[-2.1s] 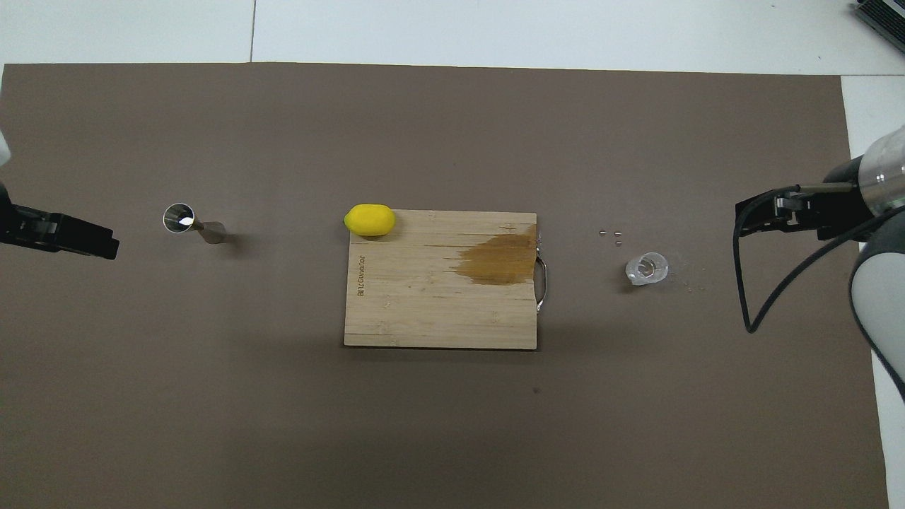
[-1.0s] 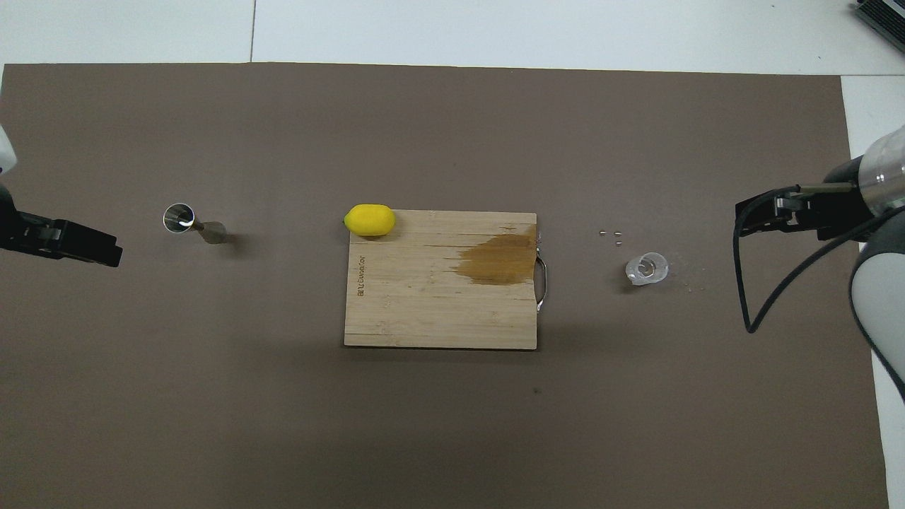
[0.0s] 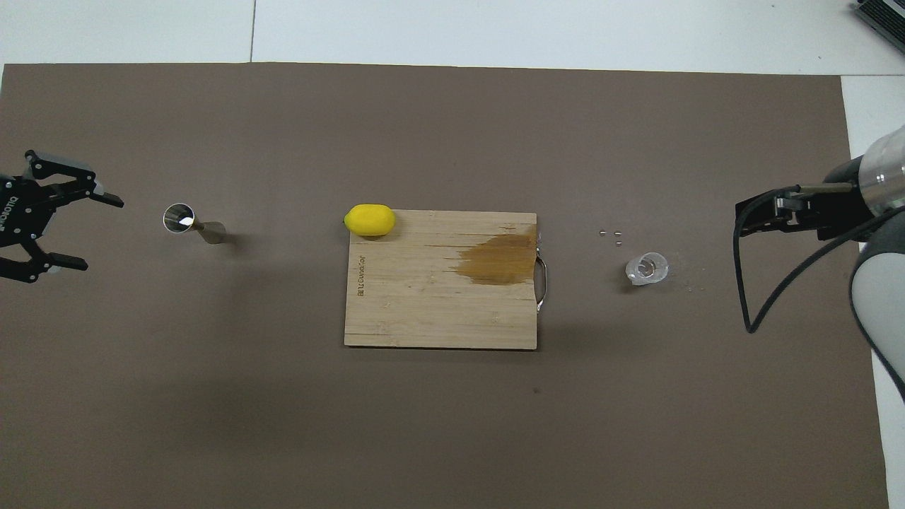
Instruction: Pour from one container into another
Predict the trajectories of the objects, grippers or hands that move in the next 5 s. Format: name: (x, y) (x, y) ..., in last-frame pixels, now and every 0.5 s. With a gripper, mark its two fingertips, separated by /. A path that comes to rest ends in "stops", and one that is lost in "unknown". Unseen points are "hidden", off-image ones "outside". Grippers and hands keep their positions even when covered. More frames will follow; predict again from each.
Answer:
steel jigger: (194, 223) (194, 223) (194, 223) (194, 223) (194, 223) (194, 223) (194, 223) (197, 218) (211, 204) (305, 202) (416, 216)
robot's left gripper: (116, 204)/(82, 261) (146, 175)/(156, 235) (131, 188)/(152, 233) (152, 200)/(172, 243) (167, 199)/(187, 238) (172, 197)/(192, 233) (177, 202)/(190, 225) (180, 202)/(192, 225) (220, 177)/(230, 205) (347, 178)/(356, 207) (447, 199)/(461, 227)

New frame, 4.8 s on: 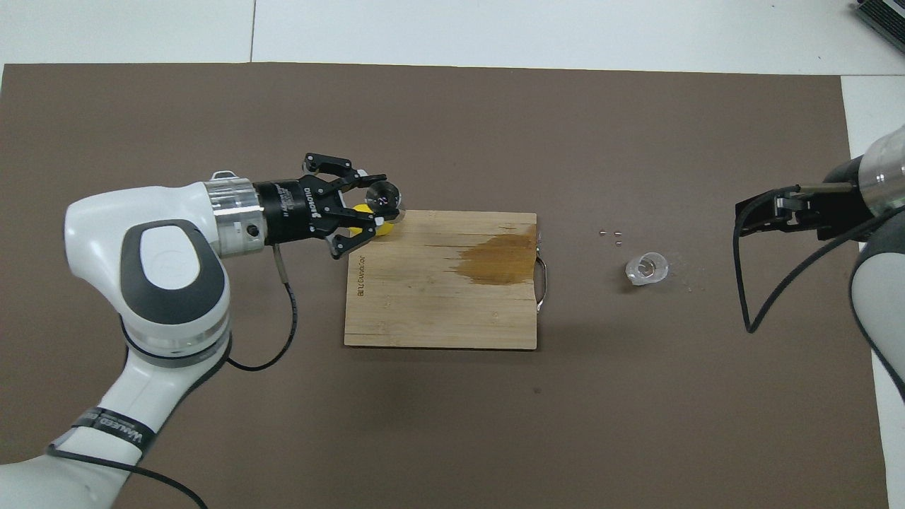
steel jigger: (385, 202) (482, 246) (495, 257) (496, 259) (494, 260) stops
robot's left gripper: (420, 186)/(433, 214) (480, 227)/(494, 253) (496, 241)/(509, 267) (494, 242)/(507, 268) (478, 229)/(502, 274) (467, 215)/(492, 265) (441, 209)/(458, 270) (304, 151)/(314, 215) (177, 105)/(176, 171) (143, 140)/(104, 189) (130, 209)/(62, 225)
robot's right gripper: (818, 229)/(740, 227) (818, 229)/(740, 227) (818, 229)/(740, 227) (817, 235)/(740, 221) (794, 241)/(737, 196) (742, 246)/(713, 190) (698, 269)/(681, 218) (678, 283)/(663, 234) (669, 286)/(654, 240) (662, 297)/(646, 251) (653, 300)/(637, 256)

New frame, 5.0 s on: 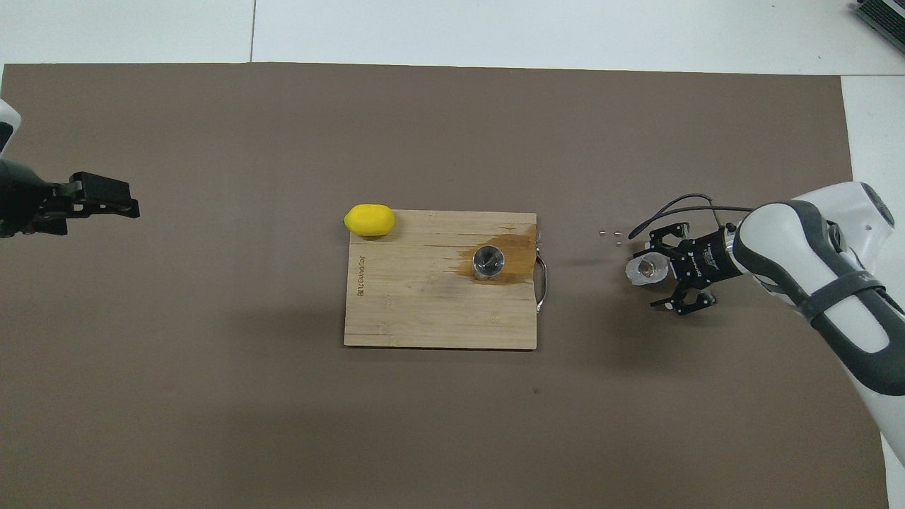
small clear glass: (646, 269) (649, 276) (648, 265) (623, 241) (562, 219) (525, 231) hidden hidden hidden (529, 232) (526, 233)
robot's left gripper: (131, 207)/(64, 224) (116, 251)/(39, 252) (102, 252)/(23, 254) (99, 253)/(21, 255) (115, 255)/(37, 254) (101, 255)/(22, 256) (84, 254)/(4, 257) (90, 254)/(10, 257) stops
robot's right gripper: (653, 300)/(638, 256) (647, 290)/(638, 265) (643, 272)/(638, 246) (590, 248)/(589, 221) (558, 235)/(558, 207) (526, 246)/(523, 217) (527, 255)/(519, 226) (532, 254)/(521, 225) (536, 248)/(522, 221) (533, 246)/(516, 220) (533, 247)/(514, 222)

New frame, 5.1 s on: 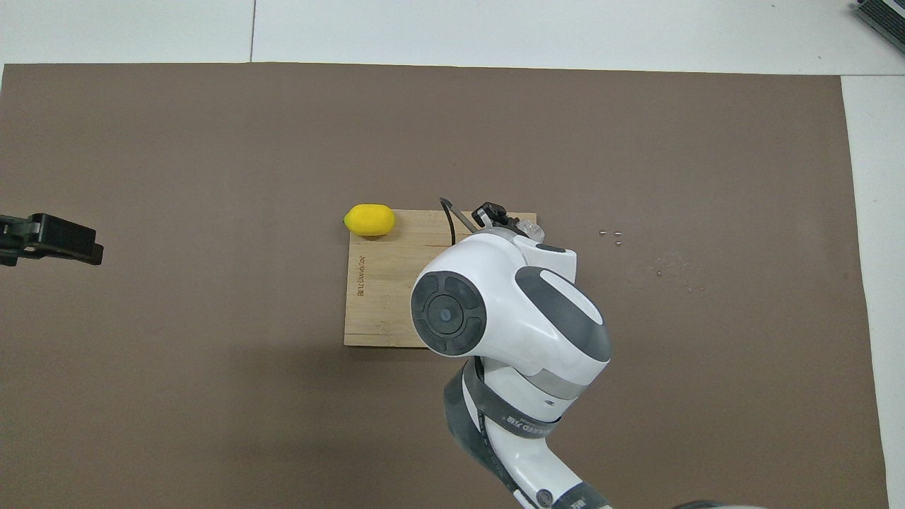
small clear glass: (526, 233) (519, 236) hidden hidden hidden (549, 235) (589, 232) (643, 244) (656, 253) (657, 262) (658, 267)
robot's right gripper: (533, 248)/(514, 223) (526, 251)/(507, 227) (528, 248)/(509, 223) (528, 255)/(512, 229) (527, 261)/(515, 234) (547, 252)/(540, 224) (598, 250)/(596, 223) (642, 259)/(640, 233) (650, 266)/(647, 241) (652, 281)/(648, 254) (679, 298)/(671, 250)

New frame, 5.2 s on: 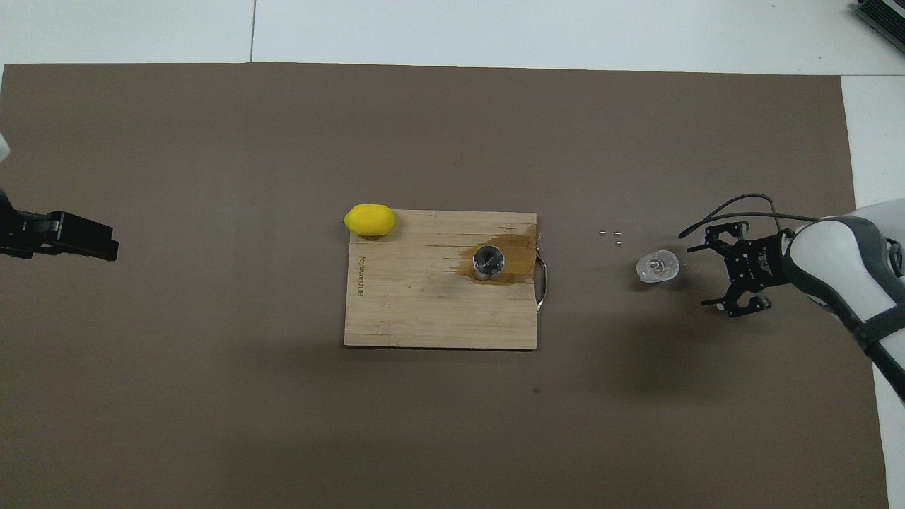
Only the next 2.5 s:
robot's right gripper: (703, 298)/(690, 250) (734, 279)/(693, 249) (740, 261)/(679, 258) (801, 225)/(725, 223) (827, 228)/(745, 226) (824, 242)/(743, 240)

